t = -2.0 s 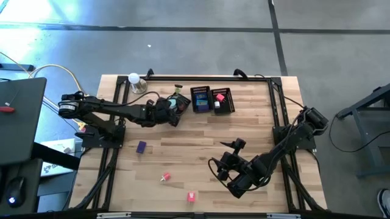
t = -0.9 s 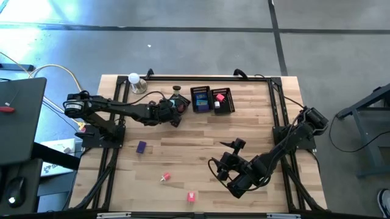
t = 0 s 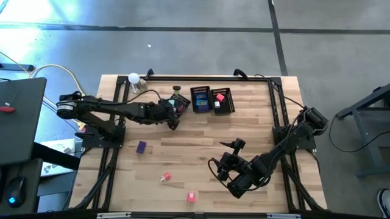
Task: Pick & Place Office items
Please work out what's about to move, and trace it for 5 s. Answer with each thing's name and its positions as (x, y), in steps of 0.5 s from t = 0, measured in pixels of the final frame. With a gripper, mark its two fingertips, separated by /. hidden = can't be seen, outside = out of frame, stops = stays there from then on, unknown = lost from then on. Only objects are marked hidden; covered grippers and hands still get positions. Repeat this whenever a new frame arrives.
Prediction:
small pink bottle with white cap: (165, 177) (165, 177) (165, 177) (165, 177) (165, 177) (165, 177) (169, 177) (174, 178) (180, 188) (181, 191) (185, 188)
robot's left gripper: (167, 111)/(175, 117) (164, 120)/(171, 128) (161, 150)/(163, 162) (166, 162)/(166, 175) (166, 168)/(169, 179) (164, 168)/(167, 179) (165, 171)/(166, 176) (178, 175)/(178, 181) (183, 190)/(180, 197) (187, 190)/(184, 197) (190, 185)/(188, 193)
robot's right gripper: (213, 157)/(220, 143) (213, 158)/(220, 144) (212, 158)/(220, 144) (211, 155)/(218, 141) (211, 157)/(218, 143) (211, 158)/(218, 144) (211, 158)/(218, 144) (204, 167)/(210, 151) (193, 192)/(190, 172) (189, 202)/(182, 181) (180, 197)/(176, 177)

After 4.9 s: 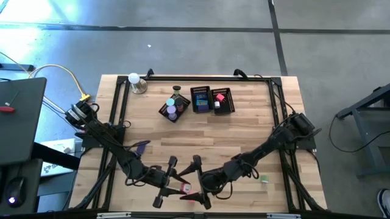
small pink bottle with white cap: (185, 188) (182, 187) (181, 185) (182, 184) (196, 171) (209, 158) (218, 150) hidden hidden hidden (225, 108)
robot's left gripper: (190, 186)/(187, 193) (186, 184)/(185, 192) (185, 182)/(184, 189) (186, 181)/(185, 188) (186, 179)/(185, 188) (185, 171)/(185, 186) (182, 170)/(183, 184) (184, 168)/(185, 182) (183, 168)/(184, 182) (182, 167)/(183, 181) (173, 170)/(174, 184)
robot's right gripper: (180, 197)/(176, 177) (180, 197)/(177, 180) (180, 194)/(177, 182) (178, 189)/(176, 181) (177, 186)/(176, 179) (187, 173)/(188, 166) (214, 128)/(217, 124) (222, 103)/(226, 100) (218, 99)/(223, 96) (218, 93)/(224, 90) (219, 129)/(224, 123)

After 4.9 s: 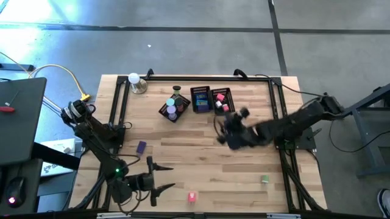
robot's left gripper: (174, 169)/(175, 183) (172, 170)/(174, 184) (173, 168)/(175, 181) (165, 161)/(165, 174) (142, 147)/(149, 155) (139, 147)/(147, 154) (135, 147)/(143, 153) (137, 144)/(145, 150) (139, 142)/(147, 148) (138, 144)/(144, 148) (146, 146)/(150, 149)
robot's right gripper: (217, 119)/(222, 113) (225, 149)/(229, 142) (223, 155)/(230, 142) (221, 158)/(228, 142) (219, 157)/(227, 141) (215, 157)/(222, 142) (214, 160)/(220, 145) (214, 161)/(220, 145) (214, 160)/(220, 145) (214, 160)/(220, 145) (206, 170)/(210, 154)

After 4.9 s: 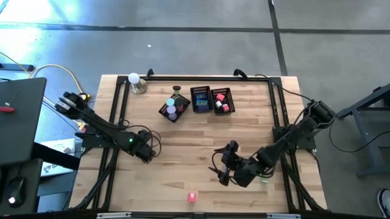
purple box: hidden (182, 165) (187, 164) (193, 160) (194, 155) (194, 156) (194, 155) (195, 154) hidden hidden hidden
robot's left gripper: (142, 145)/(146, 148) (175, 158)/(176, 163) (190, 161)/(189, 168) (195, 154)/(196, 161) (195, 151)/(196, 159) (195, 151)/(196, 159) (195, 150)/(196, 162) (190, 146)/(192, 160) (184, 151)/(185, 165) (182, 150)/(182, 164) (180, 153)/(181, 166)
robot's right gripper: (209, 167)/(214, 151) (196, 173)/(198, 155) (191, 167)/(193, 148) (190, 169)/(190, 150) (190, 165)/(190, 150) (189, 160)/(189, 151) (189, 158)/(190, 151) (195, 151)/(196, 145) (196, 111)/(200, 107) (196, 100)/(200, 99) (192, 99)/(198, 96)

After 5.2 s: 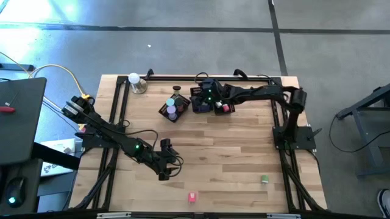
robot's left gripper: (179, 154)/(179, 168) (176, 161)/(175, 174) (176, 163)/(175, 176) (177, 160)/(176, 173) (176, 162)/(175, 175) stops
robot's right gripper: (190, 98)/(195, 95) (199, 120)/(203, 114) (218, 139)/(223, 131) (216, 154)/(220, 144) (222, 178)/(223, 159) (238, 195)/(243, 181) (256, 188)/(268, 180) (262, 180)/(276, 177) (258, 185)/(271, 180) (260, 180)/(274, 177) (260, 179)/(273, 176)

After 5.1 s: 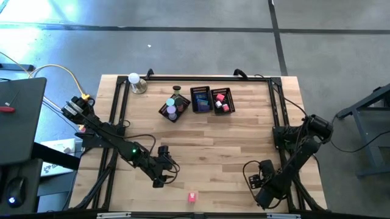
robot's left gripper: (176, 163)/(174, 177) (176, 163)/(174, 177) (176, 163)/(174, 177) (176, 163)/(174, 177) (176, 163)/(175, 176) (175, 164)/(174, 177) (173, 167)/(171, 181) (174, 167)/(171, 180) (177, 168)/(175, 182) (185, 172)/(179, 185) (193, 179)/(183, 189)
robot's right gripper: (260, 178)/(273, 175) (258, 177)/(270, 175) (259, 176)/(266, 175) (249, 171)/(253, 170) (232, 135)/(236, 133) (217, 103)/(220, 101) (216, 100)/(225, 96) (214, 107)/(225, 100) (219, 140)/(229, 129) (222, 157)/(231, 144) (221, 153)/(230, 141)

